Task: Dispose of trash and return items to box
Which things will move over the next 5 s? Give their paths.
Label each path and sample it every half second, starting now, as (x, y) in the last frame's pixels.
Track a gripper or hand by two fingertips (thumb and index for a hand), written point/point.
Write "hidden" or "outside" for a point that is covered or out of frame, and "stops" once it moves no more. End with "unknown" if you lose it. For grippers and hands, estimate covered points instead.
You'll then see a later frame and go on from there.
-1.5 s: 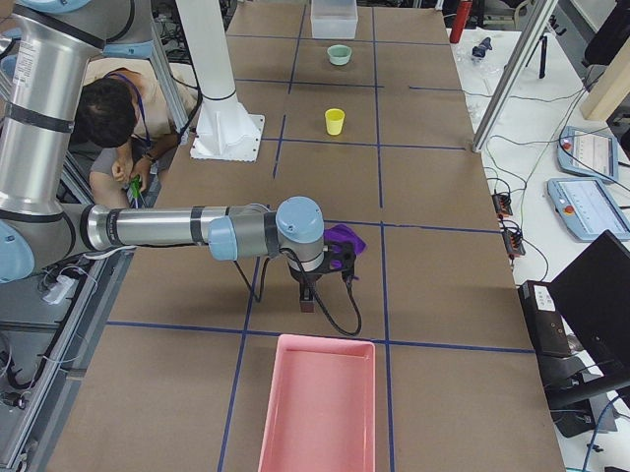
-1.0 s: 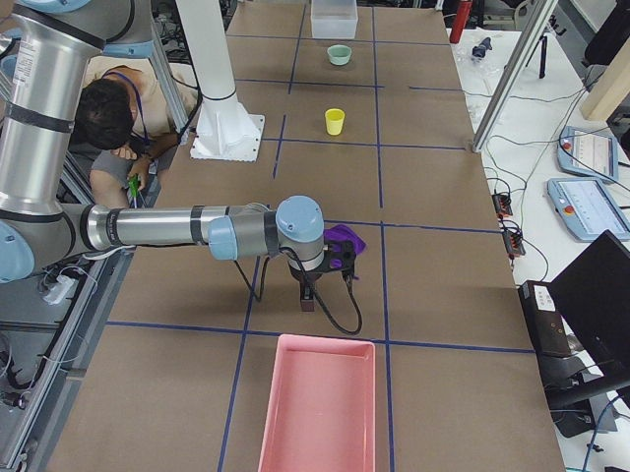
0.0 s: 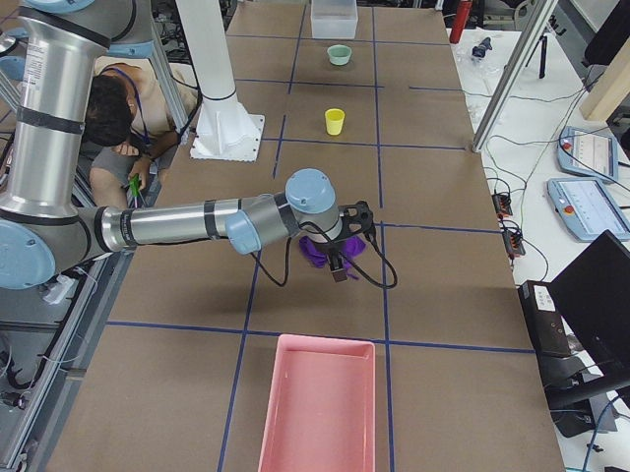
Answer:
yellow cup: (335, 122) (335, 122) (335, 122) (335, 122) (335, 122) (335, 122) (334, 120) (351, 88) (366, 46) (366, 16) (355, 10)
human hand on the left: (135, 148)/(138, 154) (134, 147)/(137, 153) (133, 146)/(136, 151) (133, 149)/(134, 154) (132, 162)/(131, 167) (132, 171)/(128, 176) (132, 147)/(130, 152) (132, 144)/(132, 149) (132, 147)/(134, 152) stops
robot's left gripper: outside (378, 1)/(372, 5) (373, 44)/(370, 47) (350, 79)/(354, 86) (335, 101)/(341, 107) (330, 110)/(334, 115) (329, 114)/(329, 114) (348, 83)/(348, 84) (367, 37)/(367, 37) outside outside
robot's right gripper: (333, 244)/(341, 275) (341, 240)/(351, 271) (342, 242)/(350, 273) (342, 243)/(350, 274) (342, 244)/(350, 275) (342, 245)/(349, 276) (341, 245)/(348, 276) (341, 246)/(348, 277) (343, 241)/(353, 272) (356, 226)/(369, 255) (357, 225)/(370, 254)

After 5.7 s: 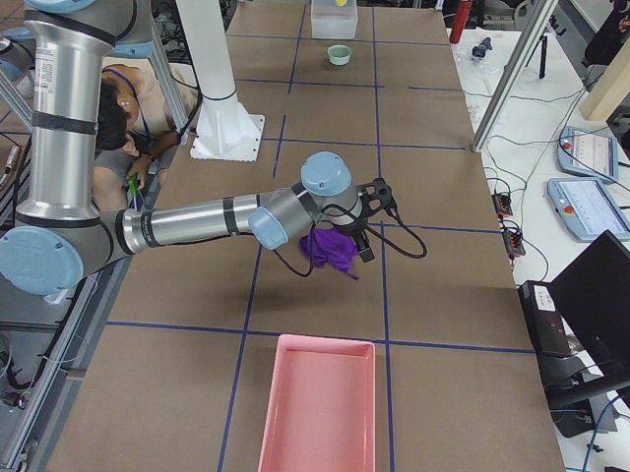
yellow cup: (341, 1) (333, 8) (326, 15) (326, 19) (327, 23) stops
purple cloth: (333, 248) (333, 248) (333, 248) (333, 248) (333, 248) (333, 248) (333, 248) (333, 248) (333, 248) (333, 250) (336, 273)
human hand on the left: (136, 149)/(138, 155) (133, 148)/(132, 155) (131, 147)/(126, 154) (127, 148)/(123, 155) (124, 150)/(120, 155) (125, 150)/(121, 155) (130, 149)/(126, 155) outside outside outside outside
robot's left gripper: outside (332, 4)/(332, 5) (328, 14)/(328, 14) (327, 18)/(326, 19) (331, 16)/(325, 20) (348, 13)/(339, 19) (363, 3)/(353, 11) outside/(359, 7) stops
robot's right gripper: (356, 226)/(369, 255) (355, 227)/(368, 256) (355, 230)/(368, 259) (355, 230)/(368, 259) (354, 230)/(367, 259) (352, 220)/(364, 248) (334, 210)/(341, 236) (313, 219)/(316, 243) (317, 226)/(318, 244) (318, 243)/(318, 245) (334, 259)/(334, 259)

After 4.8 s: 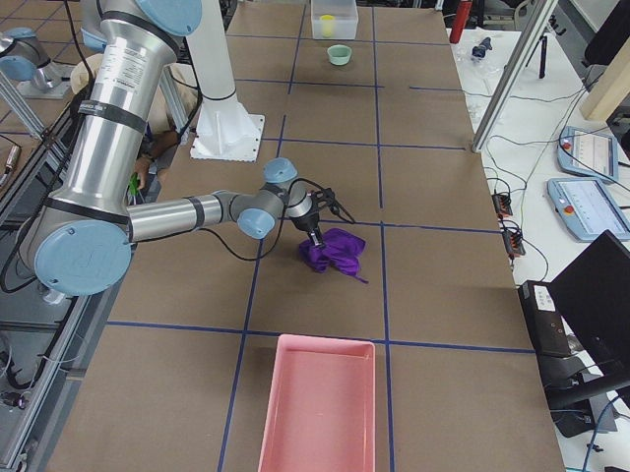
pale green bowl: (340, 55) (340, 55) (340, 55) (340, 55) (340, 55) (340, 55) (340, 55) (338, 48) (336, 42) (335, 33) (336, 21)
purple cloth: (334, 252) (339, 295) (336, 348) (320, 417) stops
robot's left gripper: outside/(361, 5) outside/(364, 2) outside outside/(368, 2) (366, 7)/(360, 15) (350, 37)/(350, 42) (342, 46)/(341, 50) (338, 52)/(338, 52) (333, 50)/(333, 50) (341, 21)/(341, 22) outside
robot's right gripper: (323, 248)/(324, 249) (345, 274)/(345, 275) (351, 331)/(352, 332) (336, 326)/(346, 344) (355, 250)/(361, 282) (358, 236)/(363, 265) stops

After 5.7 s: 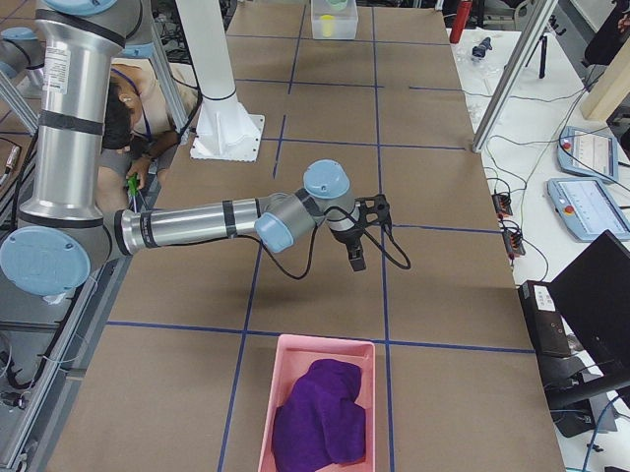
human hand on the left: (129, 147)/(123, 152) (130, 144)/(125, 150) (132, 140)/(127, 147) (133, 139)/(130, 146) (135, 142)/(134, 149) (137, 146)/(139, 152) (138, 152)/(140, 158) (135, 163)/(134, 168) (132, 173)/(128, 178) (135, 175)/(131, 180) (137, 177)/(133, 182)
human hand on the right: (128, 177)/(140, 189) (128, 177)/(140, 189) (128, 177)/(140, 189) (128, 177)/(140, 189) (128, 177)/(140, 189) (128, 177)/(140, 189) (129, 177)/(140, 189) (132, 176)/(142, 189) (135, 176)/(143, 189) (138, 178)/(144, 190) (141, 180)/(145, 191)
robot's right gripper: (356, 237)/(362, 267) (356, 238)/(362, 267) (356, 237)/(362, 266) (356, 236)/(362, 265) (347, 244)/(354, 274) (320, 255)/(323, 286) (317, 263)/(317, 296) (315, 276)/(317, 310) (313, 289)/(311, 323) (311, 297)/(307, 330) (310, 297)/(306, 331)

